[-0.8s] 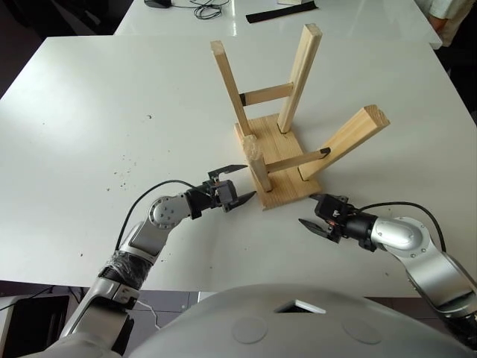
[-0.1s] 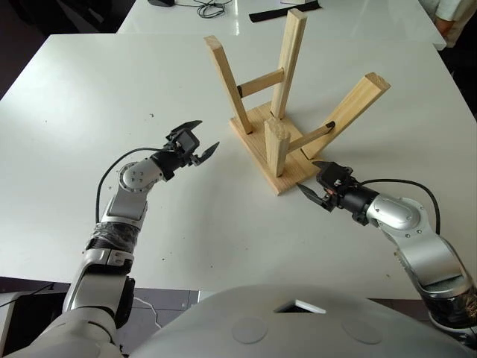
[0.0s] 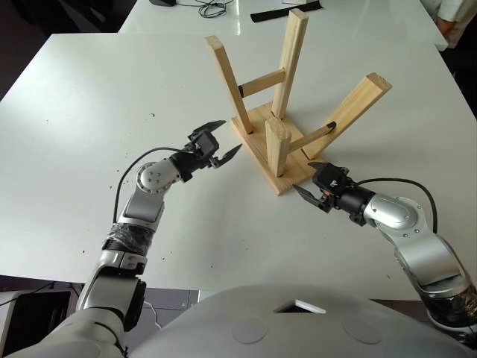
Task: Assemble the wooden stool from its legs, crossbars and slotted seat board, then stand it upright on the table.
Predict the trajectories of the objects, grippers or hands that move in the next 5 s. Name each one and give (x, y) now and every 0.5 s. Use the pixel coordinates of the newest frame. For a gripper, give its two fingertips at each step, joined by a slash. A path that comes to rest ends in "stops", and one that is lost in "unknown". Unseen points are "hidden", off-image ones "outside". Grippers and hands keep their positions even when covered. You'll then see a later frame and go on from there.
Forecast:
wooden stool: (285, 119) (273, 128) (266, 133) (262, 137) (262, 138) (262, 138) (265, 144) (271, 137) (265, 151) (262, 153) (260, 155)
left gripper: (226, 121)/(242, 144) (265, 126)/(279, 152) (284, 130)/(297, 157) (272, 150)/(285, 179) (198, 169)/(210, 188) (191, 161)/(202, 178) (196, 169)/(206, 187) (192, 175)/(203, 194) (185, 168)/(194, 189) (191, 183)/(203, 201) (198, 191)/(211, 208)
right gripper: (308, 163)/(293, 185) (314, 160)/(301, 178) (317, 154)/(305, 170) (318, 156)/(307, 171) (346, 170)/(329, 184) (334, 174)/(317, 189) (329, 175)/(314, 193) (356, 166)/(338, 183) (355, 159)/(338, 181) (335, 184)/(321, 203) (319, 200)/(307, 217)

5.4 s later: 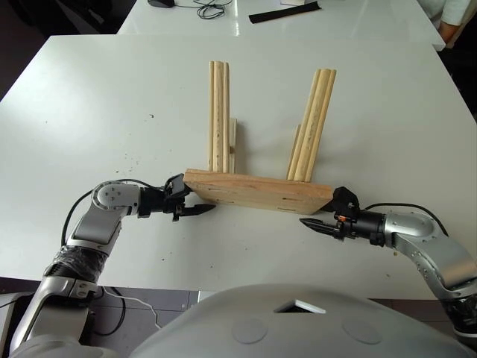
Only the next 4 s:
wooden stool: (262, 156) (259, 162) (266, 160) (289, 152) (277, 125) (277, 125) (289, 125) (286, 125) (285, 125)
left gripper: (203, 189)/(216, 206) (197, 197)/(206, 213) (195, 199)/(198, 215) (212, 193)/(210, 203) (189, 207)/(193, 216) (203, 118)/(212, 131) (211, 107)/(222, 118) (204, 98)/(215, 109) (200, 93)/(211, 104)
right gripper: (312, 204)/(300, 219) (319, 211)/(308, 223) (337, 208)/(335, 220) (359, 199)/(365, 207) (341, 186)/(335, 189) (339, 122)/(331, 132) (339, 110)/(327, 119) (334, 110)/(322, 120) (332, 110)/(319, 120)

